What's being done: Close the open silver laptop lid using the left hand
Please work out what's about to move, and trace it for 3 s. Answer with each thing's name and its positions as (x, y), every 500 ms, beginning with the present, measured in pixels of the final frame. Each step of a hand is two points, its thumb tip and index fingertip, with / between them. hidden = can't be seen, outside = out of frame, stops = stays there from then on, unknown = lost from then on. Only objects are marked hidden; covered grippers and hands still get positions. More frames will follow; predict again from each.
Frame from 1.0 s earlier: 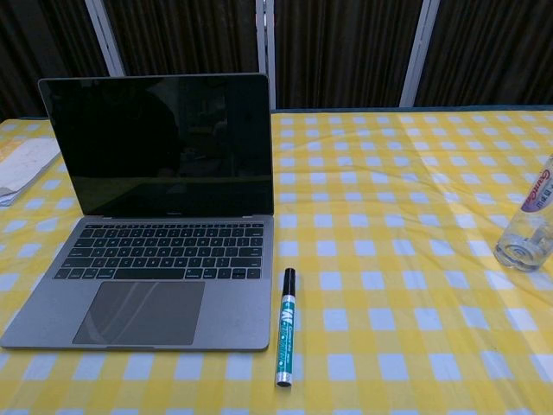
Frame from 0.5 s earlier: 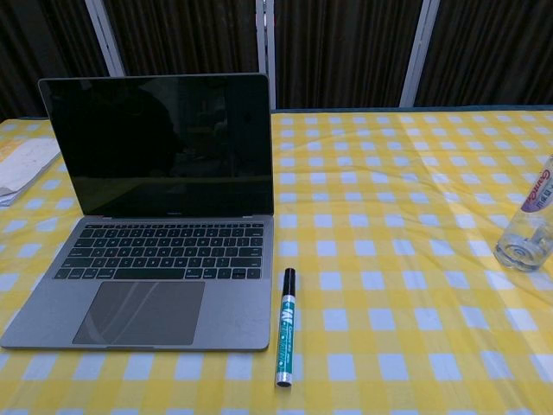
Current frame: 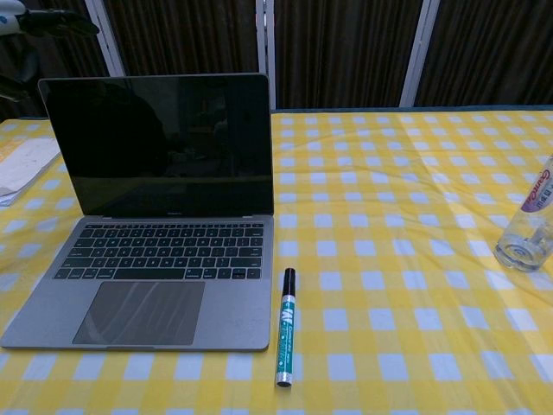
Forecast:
silver laptop: (154, 214) (154, 214) (152, 215) (149, 233) (149, 267) (149, 283) (151, 284)
left robot hand: (29, 54)/(98, 30) (88, 79)/(135, 68) (79, 78)/(123, 81) (55, 114)/(107, 120) (39, 168)/(105, 191) (53, 225)/(117, 248) (81, 270)/(137, 289)

